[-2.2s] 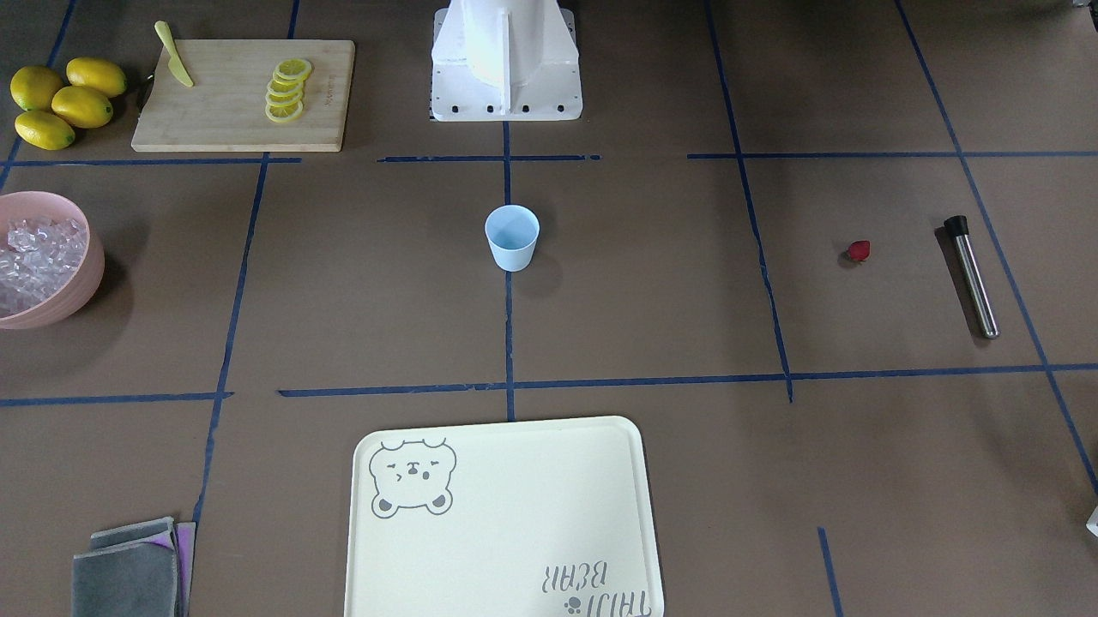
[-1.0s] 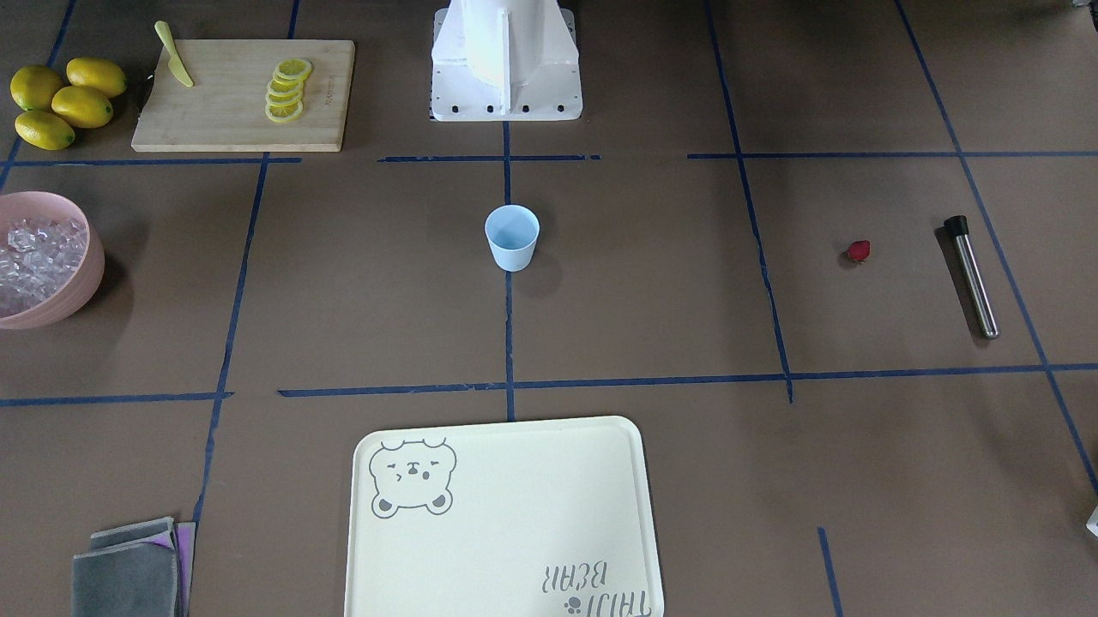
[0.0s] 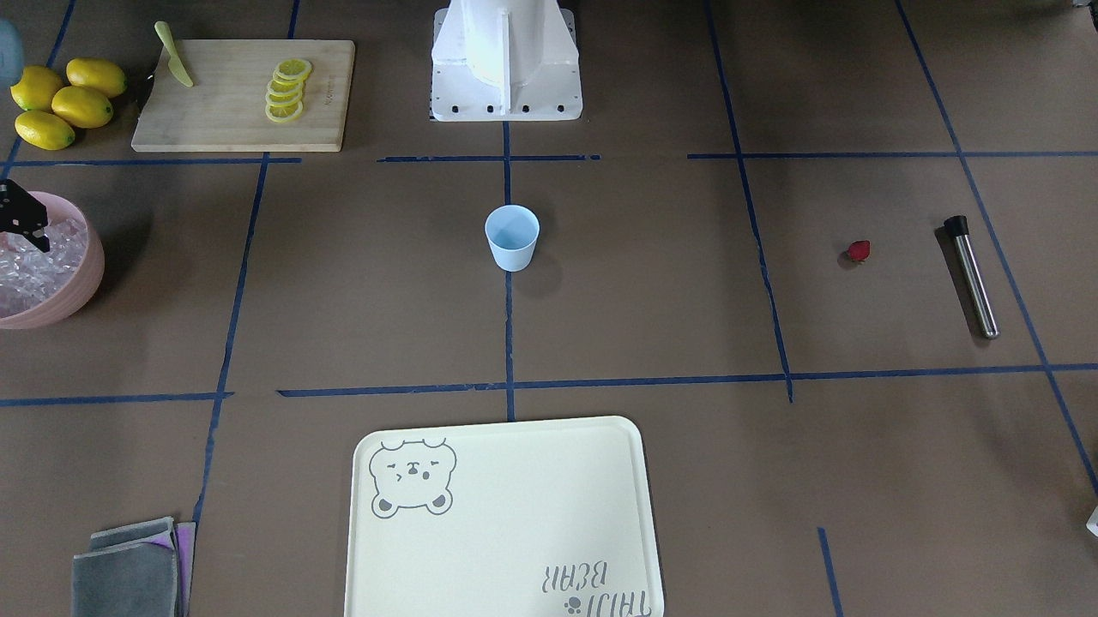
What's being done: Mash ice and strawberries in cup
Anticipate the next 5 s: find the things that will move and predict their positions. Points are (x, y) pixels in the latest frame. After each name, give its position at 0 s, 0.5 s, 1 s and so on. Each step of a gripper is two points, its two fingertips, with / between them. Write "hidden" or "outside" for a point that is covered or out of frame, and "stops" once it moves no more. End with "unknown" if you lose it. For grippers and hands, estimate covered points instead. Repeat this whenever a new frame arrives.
clear ice cube: (36, 259) (36, 259) (36, 259) (36, 259) (36, 259) (36, 259) (37, 259) (41, 259) (45, 260) (79, 260) (180, 258)
robot's right gripper: (48, 249)/outside (55, 252)/outside (60, 253)/(13, 267) (66, 249)/(22, 262) (61, 245)/(18, 258) (63, 247)/(23, 258) (62, 250)/(26, 261) (55, 253)/(35, 259) (53, 251)/(35, 257) (79, 259)/(59, 266) (205, 253)/(186, 259)

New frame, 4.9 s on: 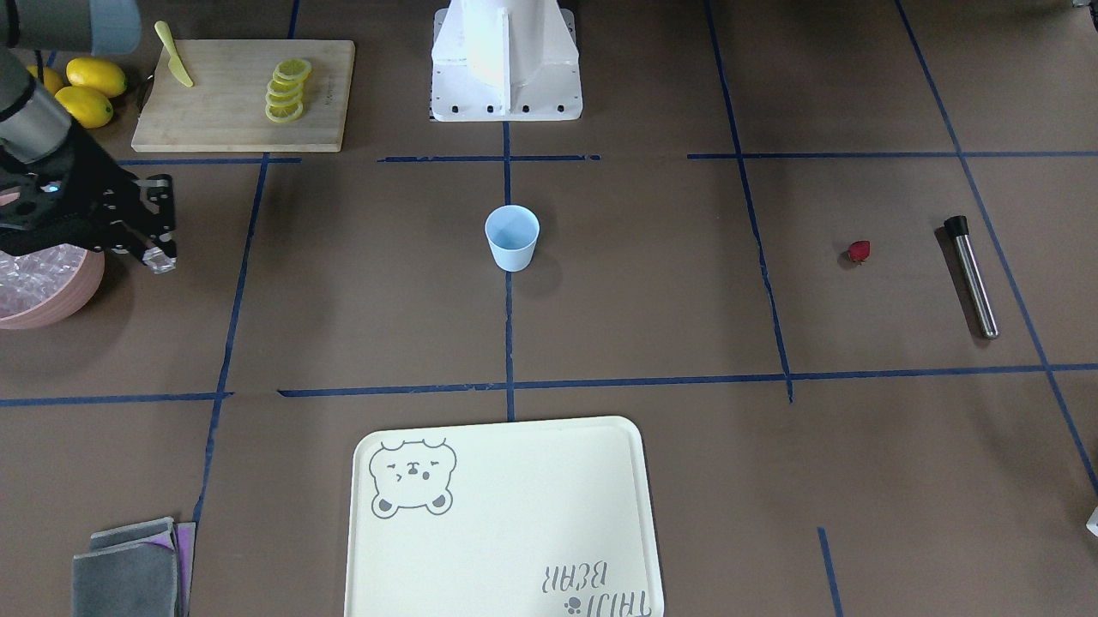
clear ice cube: (158, 260) (272, 246) (386, 232) (500, 217) hidden hidden hidden hidden hidden hidden hidden
robot's right gripper: (172, 255)/(152, 261) (333, 231)/(315, 235) (467, 211)/(450, 213) (517, 214)/(501, 215) (519, 215)/(495, 216) (535, 214)/(473, 217) (428, 248)/(359, 253) (206, 243)/(126, 251) (49, 222)/outside (12, 236)/outside (5, 256)/outside

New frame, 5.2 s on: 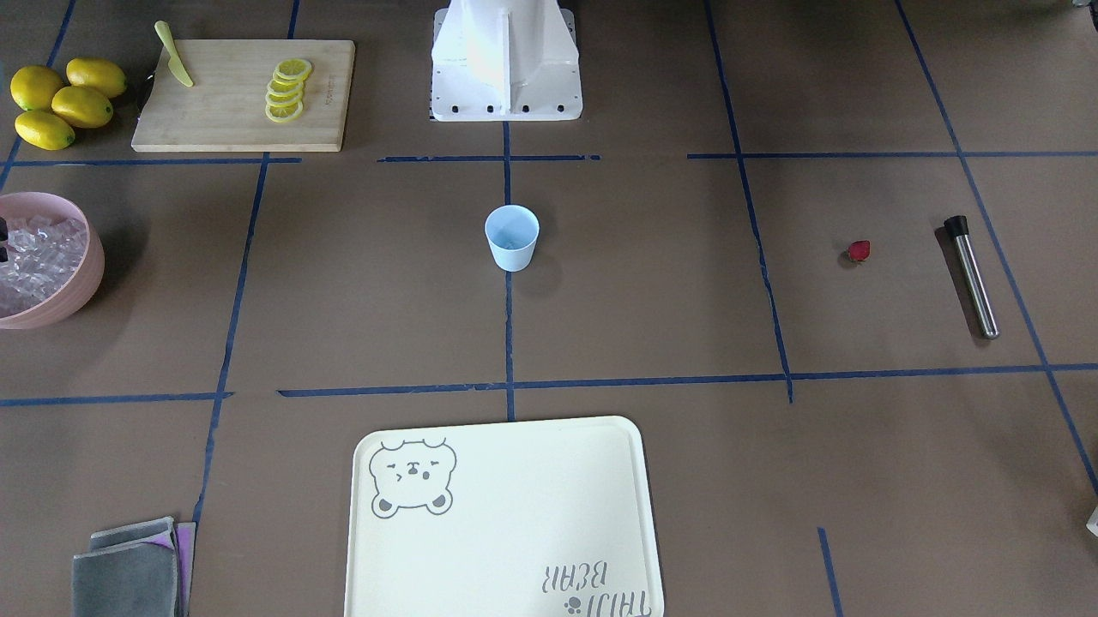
clear ice cube: (15, 279) (15, 279) (15, 279) (15, 279) (15, 279) (18, 284) (125, 270) (281, 246) (437, 222) hidden hidden
robot's right gripper: (5, 258)/outside (17, 260)/outside (31, 258)/outside (32, 260)/outside (20, 265)/(1, 271) (23, 274)/(3, 281) (134, 299)/(113, 303) (338, 271)/(319, 273) (481, 223)/(464, 223) (518, 217)/(502, 216) (519, 215)/(502, 215)

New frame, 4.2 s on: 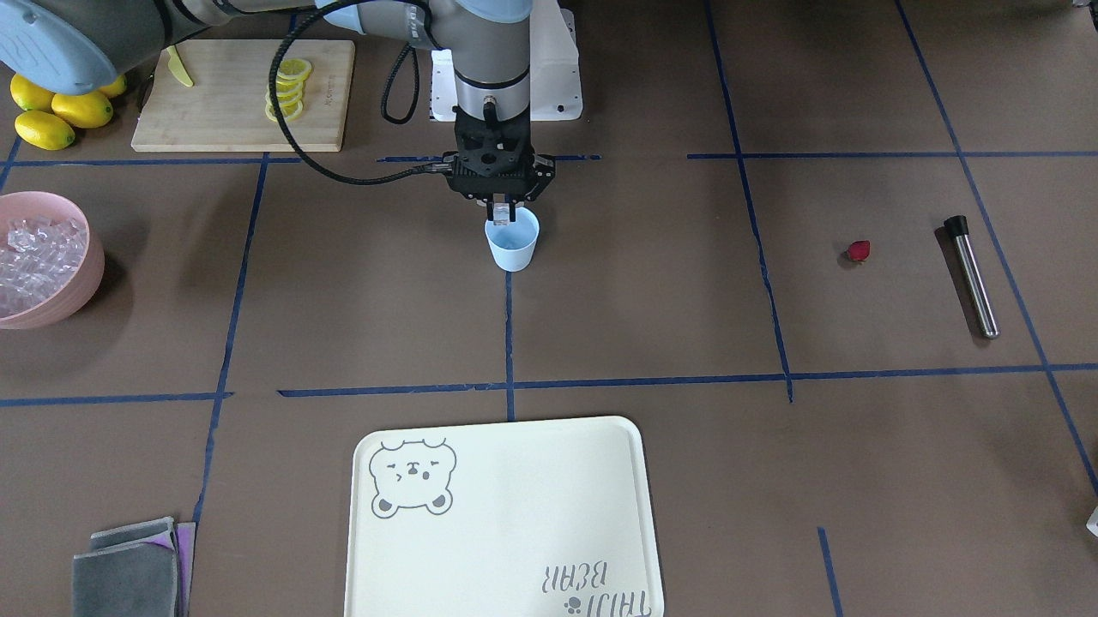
clear ice cube: (24, 242) (24, 242) (24, 242) (24, 242) (24, 242) hidden (24, 242) (24, 242) (24, 242) (44, 250) (76, 263)
robot's right gripper: (511, 217)/(494, 217) (517, 217)/(501, 216) (532, 215)/(495, 213) (517, 232)/(453, 230) (335, 267)/(261, 272) (113, 252)/(33, 267) (35, 221)/outside (33, 227)/outside (48, 229)/outside (46, 233)/(9, 243) (37, 237)/(20, 242)

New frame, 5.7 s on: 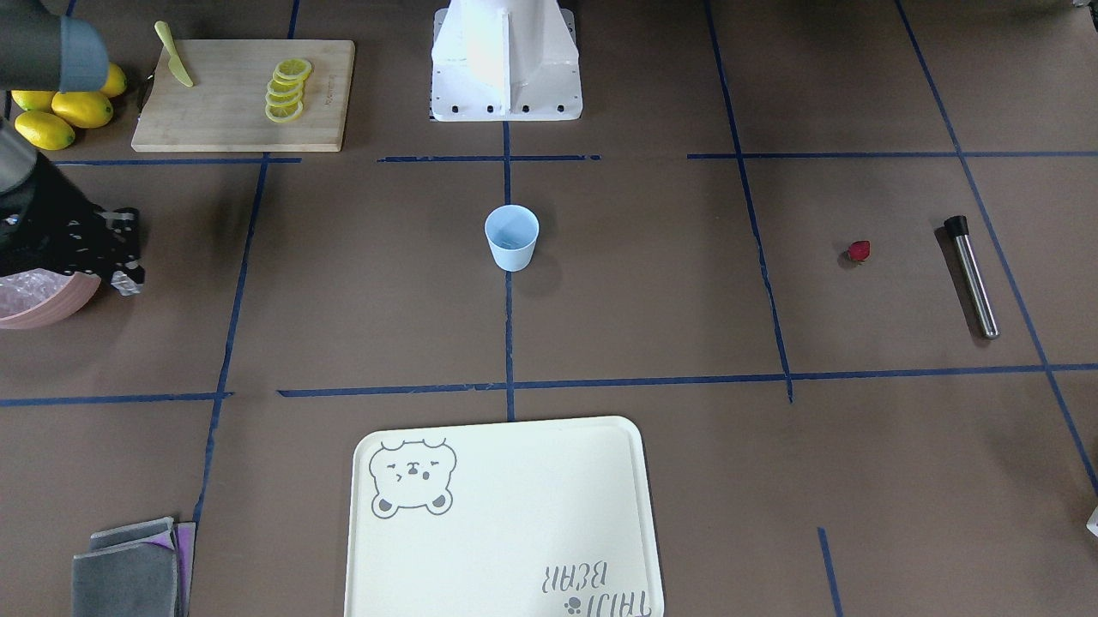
clear ice cube: (125, 283) (276, 257) (426, 231) (507, 218) (512, 226) (516, 239) stops
robot's left gripper: outside outside outside outside outside outside outside outside outside outside/(1085, 208) outside/(1047, 211)
robot's right gripper: (142, 280)/(125, 284) (361, 258)/(344, 260) (487, 224)/(471, 224) (517, 220)/(502, 219) (528, 218)/(492, 216) (536, 220)/(476, 216) (503, 253)/(438, 249) (336, 309)/(259, 313) (67, 316)/outside outside outside

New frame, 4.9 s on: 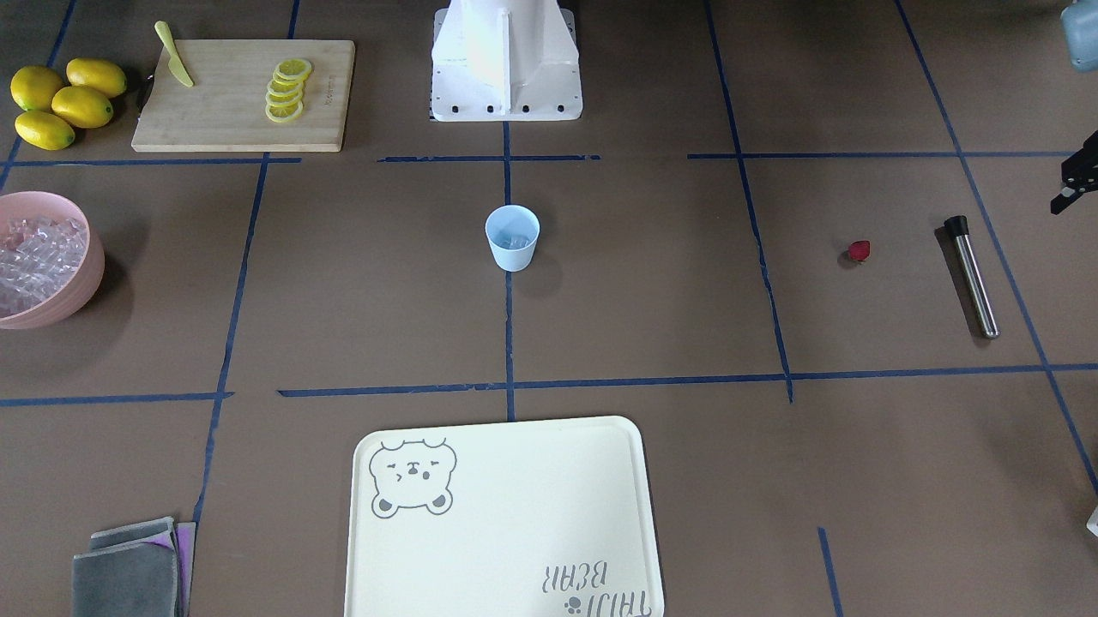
red strawberry: (858, 250) (858, 250) (858, 250) (858, 250) (857, 251) (857, 252) (854, 251) (818, 240) (697, 207) (584, 188) (506, 195)
robot's left gripper: outside/(1060, 210) (1046, 235)/(980, 216) (947, 242)/(889, 229) (898, 250)/(843, 238) (889, 253)/(835, 243) (879, 258)/(831, 248) (863, 256)/(844, 252) (842, 250)/(823, 246) (738, 222)/(715, 219) (580, 194)/(557, 194) (518, 201)/(496, 203)

